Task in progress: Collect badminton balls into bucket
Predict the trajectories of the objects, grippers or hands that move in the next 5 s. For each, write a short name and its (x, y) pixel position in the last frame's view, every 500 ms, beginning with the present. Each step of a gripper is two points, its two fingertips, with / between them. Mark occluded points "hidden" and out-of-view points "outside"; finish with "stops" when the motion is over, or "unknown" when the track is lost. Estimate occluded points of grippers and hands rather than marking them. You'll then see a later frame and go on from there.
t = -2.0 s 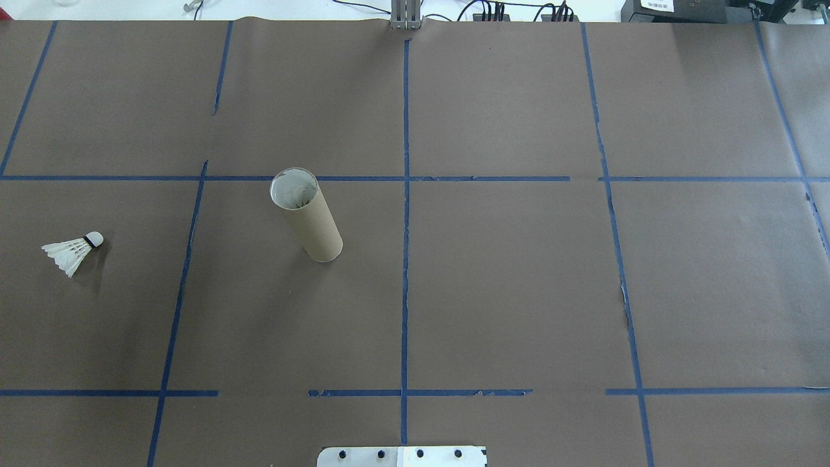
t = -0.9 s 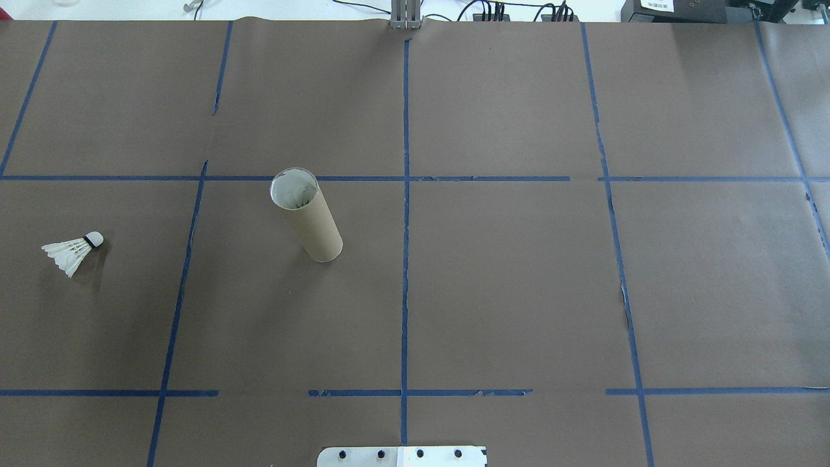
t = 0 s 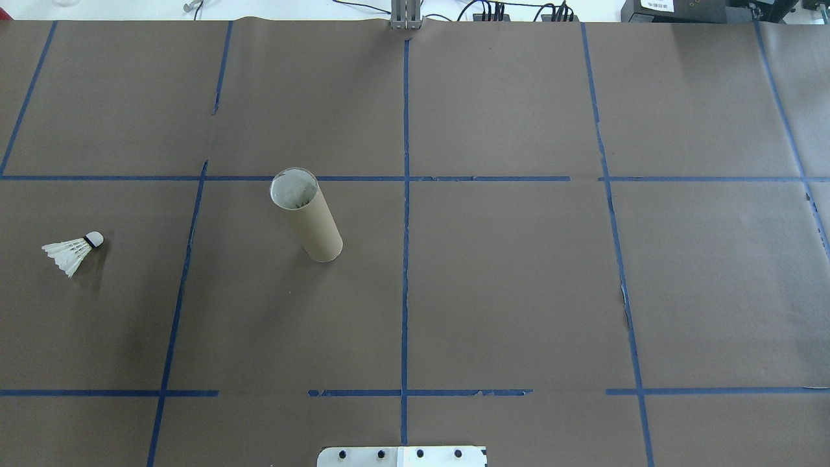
white feather shuttlecock: (73, 253) (73, 253) (73, 253) (73, 253) (73, 253) (73, 253) (73, 253) (74, 253) (78, 257) (85, 264) (98, 240)
black two-finger gripper: outside outside outside (18, 196)/(0, 223) (37, 215)/(6, 242) (64, 231)/(33, 258) (84, 237)/(54, 262) (88, 242)/(63, 260) (85, 252)/(77, 258) (95, 257)/(88, 262) (108, 230)/(102, 235)

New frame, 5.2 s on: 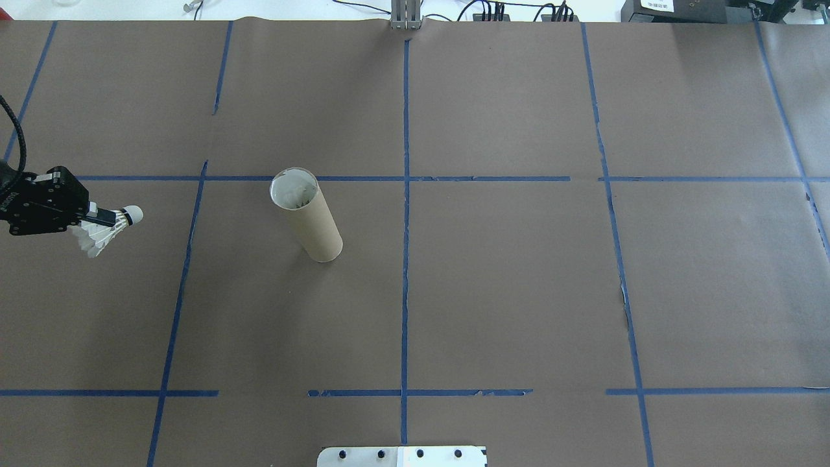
white feather shuttlecock: (104, 230) (122, 199) (140, 166) (200, 160) (247, 162) hidden hidden (262, 163) (258, 168) (262, 179) (263, 180)
black two-finger gripper: (114, 218)/(108, 223) (134, 189)/(128, 194) (160, 154)/(154, 159) (229, 152)/(222, 156) (270, 161)/(263, 164) (289, 166)/(281, 168) (290, 167)/(282, 170) (286, 170)/(278, 172) (281, 175)/(273, 177) (284, 184)/(277, 186) (287, 186)/(279, 189)

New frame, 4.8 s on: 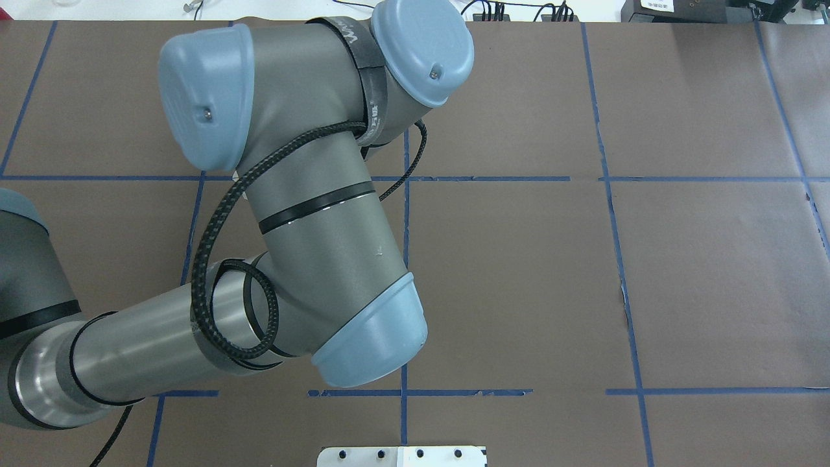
white feather shuttlecock: (263, 180) hidden hidden (293, 188) stops
black two-finger gripper: (285, 185)/(278, 188) (289, 188)/(281, 190) (300, 187)/(275, 197) (273, 159)/(239, 175) (172, 85)/(139, 103) (70, 57)/(36, 75) outside outside outside outside outside

